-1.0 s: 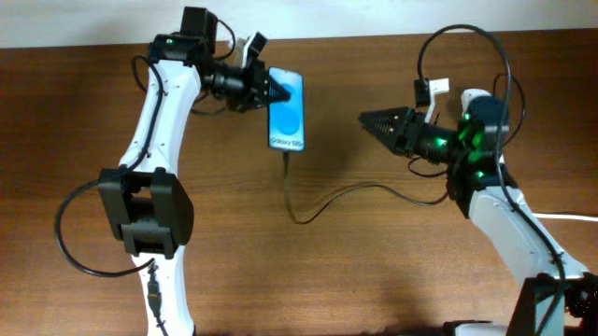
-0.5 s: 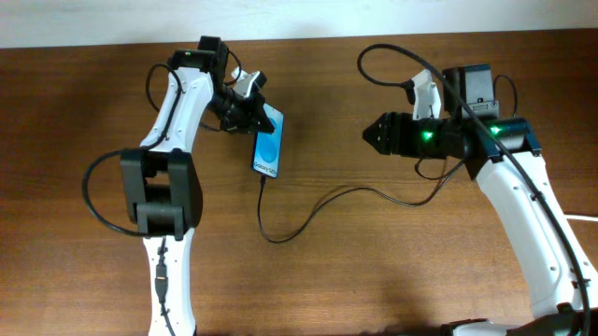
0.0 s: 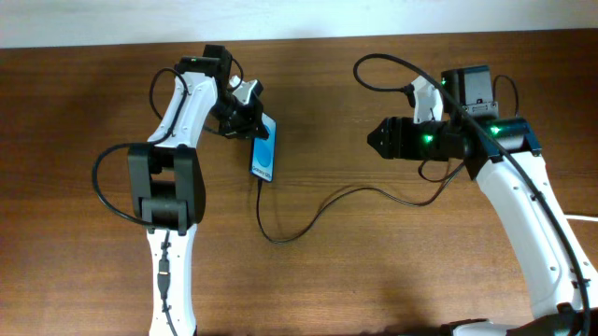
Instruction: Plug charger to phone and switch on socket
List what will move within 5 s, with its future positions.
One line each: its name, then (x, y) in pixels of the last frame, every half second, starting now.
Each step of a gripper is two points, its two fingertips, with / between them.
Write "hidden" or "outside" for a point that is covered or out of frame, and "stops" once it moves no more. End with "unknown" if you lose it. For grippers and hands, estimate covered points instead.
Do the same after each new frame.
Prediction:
robot's left gripper: (266, 136)/(267, 136) (262, 139)/(266, 138) (257, 141)/(266, 139) (244, 143)/(256, 141) (174, 75)/(200, 71) (147, 76)/(200, 69) (147, 76)/(200, 69) (147, 76)/(200, 69) (147, 76)/(200, 69) (147, 76)/(200, 69) (159, 155)/(210, 156)
robot's right gripper: (369, 139)/(395, 141) (370, 139)/(395, 141) (370, 139)/(395, 141) (370, 139)/(395, 141) (385, 140)/(431, 140) (454, 152)/(519, 152) (463, 112)/(529, 118) (416, 198)/(465, 193) (412, 205)/(459, 200) stops

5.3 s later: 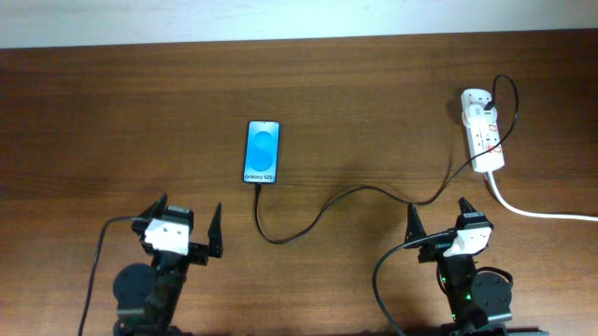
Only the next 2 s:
robot's left gripper: (167, 196)/(218, 204) (155, 200)/(208, 209) (159, 208)/(210, 216) stops

